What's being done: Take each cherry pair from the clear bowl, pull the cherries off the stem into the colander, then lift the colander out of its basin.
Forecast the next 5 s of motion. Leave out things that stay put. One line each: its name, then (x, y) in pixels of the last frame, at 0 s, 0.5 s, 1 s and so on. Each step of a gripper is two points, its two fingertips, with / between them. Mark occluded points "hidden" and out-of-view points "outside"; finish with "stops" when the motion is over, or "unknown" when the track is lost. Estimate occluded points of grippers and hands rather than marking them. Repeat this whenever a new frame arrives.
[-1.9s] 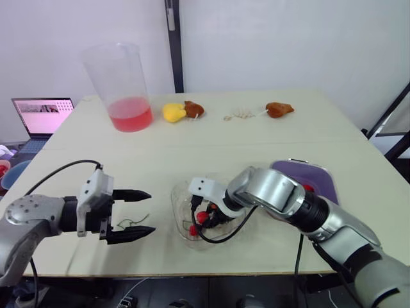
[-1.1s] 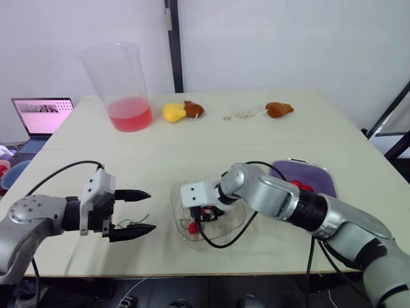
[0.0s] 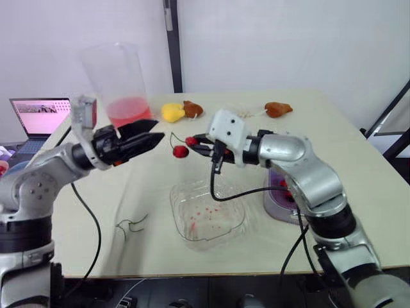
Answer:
red cherry: (192, 142) (198, 135) (204, 128) (206, 126) (206, 126) (207, 127) (207, 127) (215, 140) (222, 152) (224, 154) (230, 157)
red cherry: (181, 151) (187, 146) (193, 141) (196, 139) (196, 139) (197, 140) (198, 139) (202, 148) (206, 159) stops
green forked cherry stem: (175, 139) (181, 136) (188, 132) (190, 131) (190, 131) (190, 132) (190, 133) (195, 141) (200, 150) (203, 151) (205, 150)
left gripper: (159, 121)/(165, 134) (173, 123)/(179, 133) (187, 124)/(193, 133) (193, 124)/(198, 130) (194, 122)/(198, 128) (194, 123)/(196, 126) (193, 123)/(195, 124) (200, 131)/(201, 133) (207, 141)/(207, 143) stops
right gripper: (192, 137)/(189, 147) (198, 130)/(195, 140) (204, 123)/(202, 134) (207, 121)/(204, 131) (207, 121)/(204, 131) (207, 121)/(205, 132) (211, 120)/(202, 145) (227, 122)/(216, 153) (227, 136)/(221, 158) (218, 149)/(213, 163) (226, 151)/(219, 165)

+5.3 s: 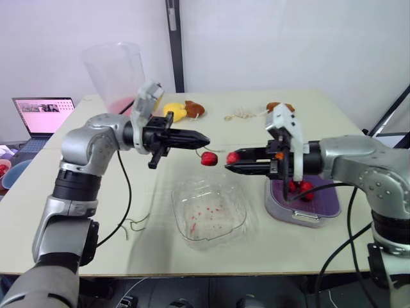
red cherry: (234, 158) (297, 162) (287, 201) (292, 209) (296, 211) (297, 211) (295, 210) (295, 209) (294, 208) (294, 207) (292, 205)
red cherry: (209, 158) (204, 145) (209, 145) (221, 142) (225, 143) (224, 143) (224, 144) (224, 145) (226, 145) stops
green forked cherry stem: (206, 150) (201, 137) (206, 137) (217, 134) (219, 133) (218, 133) (219, 135) (219, 135) (220, 134) stops
left gripper: (209, 140)/(210, 142) (202, 127)/(204, 129) (207, 128)/(208, 130) (218, 123)/(219, 125) (223, 123)/(224, 125) stops
right gripper: (232, 152)/(224, 166) (296, 156)/(289, 168) (290, 185)/(286, 206) (235, 136)/(230, 162) (216, 135)/(211, 156) (214, 139)/(211, 153) (213, 141)/(211, 151) (223, 145)/(221, 154) (233, 144)/(228, 160) (228, 138)/(220, 162) (221, 138)/(215, 159)

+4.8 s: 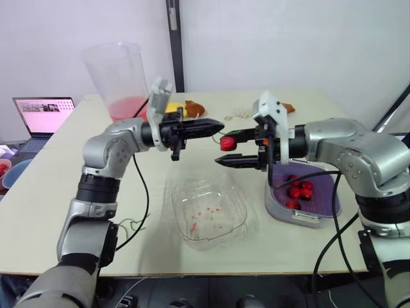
red cherry: (293, 206) (292, 205) (290, 203) (289, 202) (288, 200) (285, 198) (284, 197) (284, 197) (284, 196) (281, 194) (283, 193)
red cherry: (228, 144) (229, 145) (229, 146) (232, 149) (247, 153) (287, 173) (304, 207) (307, 212) stops
green forked cherry stem: (222, 134) (223, 135) (224, 135) (226, 137) (226, 136) (216, 143) (207, 157) (188, 157) (130, 209) (129, 214) (133, 214)
left gripper: (224, 124)/(225, 126) (224, 125)/(225, 127) (225, 125)/(226, 128) (226, 128)/(227, 130) (225, 128)/(227, 130) (215, 135)/(216, 137) (206, 148)/(207, 151) (186, 150)/(188, 152) (129, 202)/(129, 204) (119, 200)/(128, 208) (122, 187)/(133, 204)
right gripper: (221, 137)/(215, 160) (221, 140)/(216, 158) (222, 143)/(217, 156) (224, 147)/(221, 155) (239, 151)/(236, 158) (283, 170)/(279, 178) (305, 194)/(301, 210) (267, 132)/(266, 162) (229, 150)/(240, 187) (232, 146)/(240, 181) (242, 151)/(249, 185)

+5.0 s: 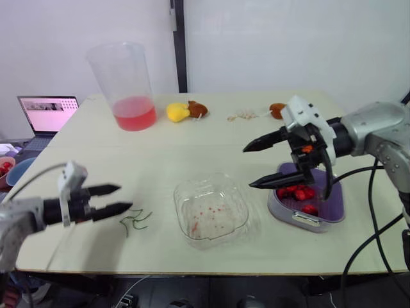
red cherry: (283, 193) (283, 193) (285, 195) (286, 197) (288, 197) (290, 190) (294, 178) (302, 171) (299, 171) (261, 133) (234, 160)
red cherry: (309, 210) (311, 210) (313, 211) (312, 208) (311, 206) (314, 200) (321, 190) (325, 186) (322, 187) (285, 143) (259, 162)
purple colander: (306, 195) (306, 195) (306, 195) (308, 197) (310, 196) (311, 190) (311, 181) (316, 177) (314, 176) (277, 131) (249, 154)
left gripper: (122, 187)/(133, 204) (177, 162)/(177, 189) (206, 156)/(203, 188) (209, 157)/(210, 189) (209, 155)/(212, 187) (210, 151)/(213, 183) (211, 149)/(214, 180) (210, 149)/(213, 180) (205, 146)/(209, 176) (172, 160)/(182, 184) (151, 174)/(165, 194)
right gripper: (242, 151)/(249, 185) (353, 189)/(337, 212) (361, 194)/(340, 222) (322, 205)/(311, 233) (307, 213)/(301, 228) (305, 211)/(302, 217) (312, 200)/(308, 209) (318, 194)/(313, 204) (315, 194)/(310, 203) (280, 151)/(277, 158) (249, 166)/(247, 173)

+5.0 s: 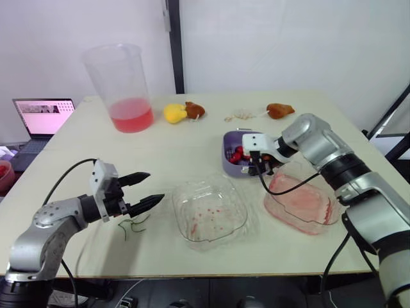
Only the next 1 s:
left gripper: (151, 174)/(165, 194) (149, 167)/(163, 187) (141, 166)/(154, 184)
right gripper: (249, 166)/(247, 173) (276, 118)/(272, 144) (366, 157)/(345, 177)

